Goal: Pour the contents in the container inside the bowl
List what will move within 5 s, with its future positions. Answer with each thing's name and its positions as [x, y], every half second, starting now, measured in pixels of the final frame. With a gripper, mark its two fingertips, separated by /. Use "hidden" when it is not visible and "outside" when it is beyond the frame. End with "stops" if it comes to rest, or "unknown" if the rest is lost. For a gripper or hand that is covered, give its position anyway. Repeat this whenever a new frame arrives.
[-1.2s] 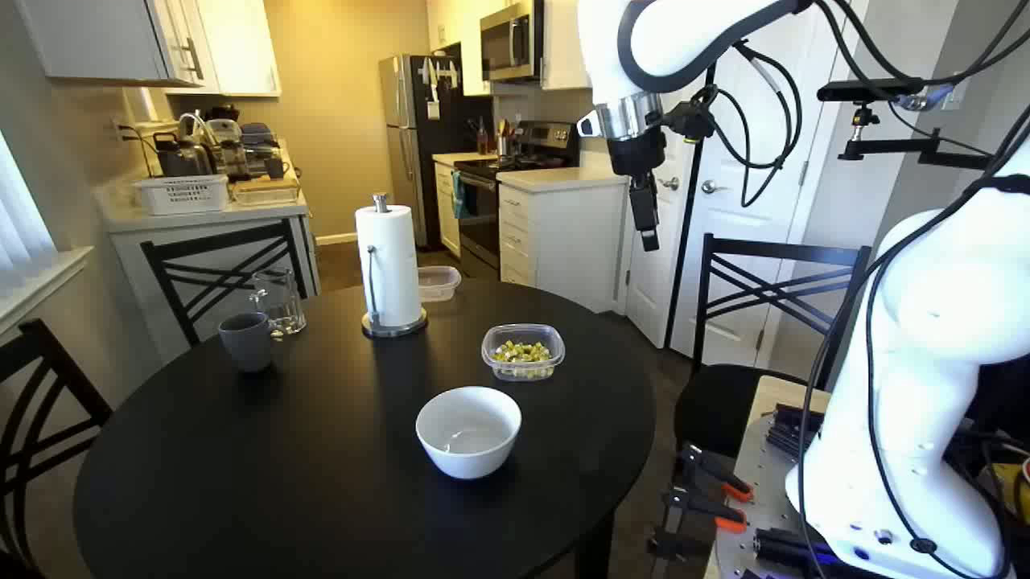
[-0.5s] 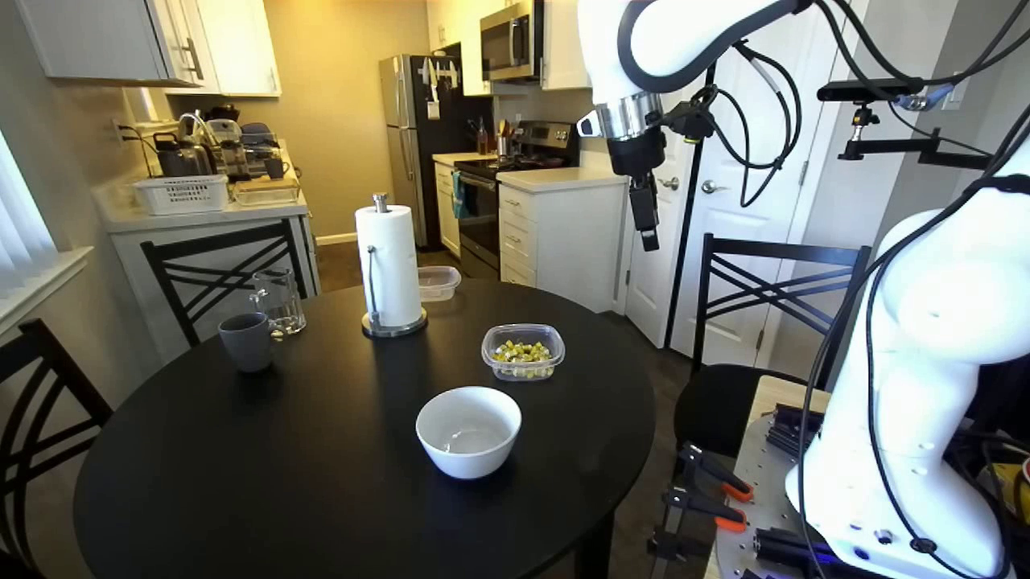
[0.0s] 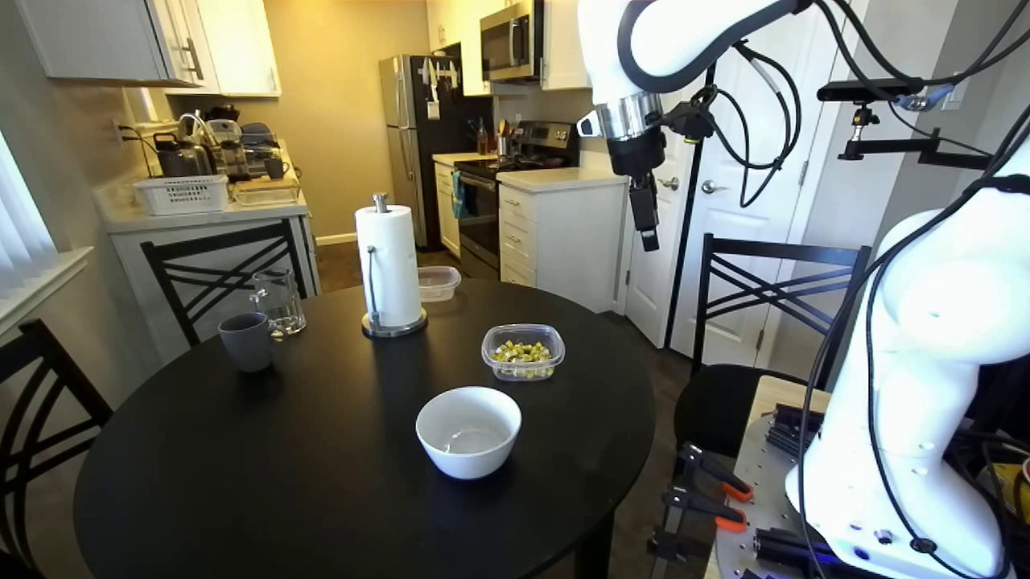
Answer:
clear plastic container: [523, 352] [523, 352] [523, 352] [523, 352] [523, 352] [523, 352] [523, 352] [522, 353] [518, 351] [512, 336] [504, 320]
yellow food pieces: [521, 357] [521, 357] [521, 357] [521, 357] [521, 357] [521, 357] [521, 357] [520, 358] [517, 357] [510, 342] [501, 327]
gripper: [653, 225]/[652, 249] [633, 236]/[641, 263] [579, 291]/[594, 319] [532, 317]/[543, 341] [495, 331]/[502, 353] [520, 341]/[525, 358] [527, 363]/[534, 380] [527, 378]/[532, 389] [524, 376]/[525, 379] [521, 357]/[521, 359] [514, 346]/[515, 348]

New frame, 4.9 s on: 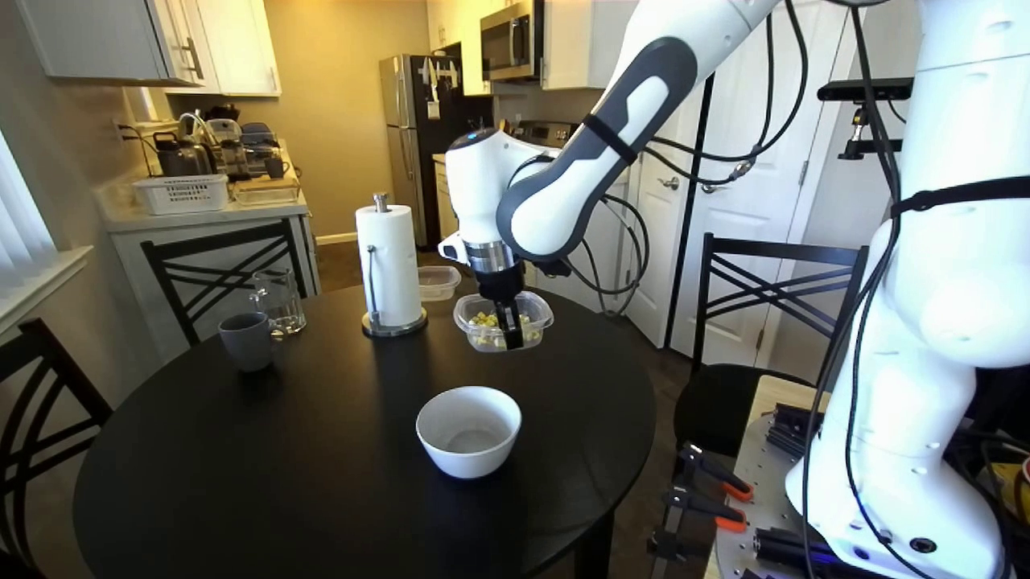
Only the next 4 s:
clear plastic container: [504, 322] [506, 315] [505, 331] [502, 356] [504, 377] [508, 373] [494, 351] [487, 364] [473, 371]
yellow food pieces: [500, 328] [504, 325] [506, 345] [508, 375] [513, 404] [517, 409] [500, 393] [485, 421] [468, 436]
gripper: [514, 348]/[514, 350] [533, 333]/[534, 335] [513, 331]/[515, 332] [511, 331]/[513, 331] [544, 373]/[545, 372] [536, 361]/[538, 359] [522, 322]/[522, 319] [504, 338]/[504, 335] [488, 344]/[488, 341]

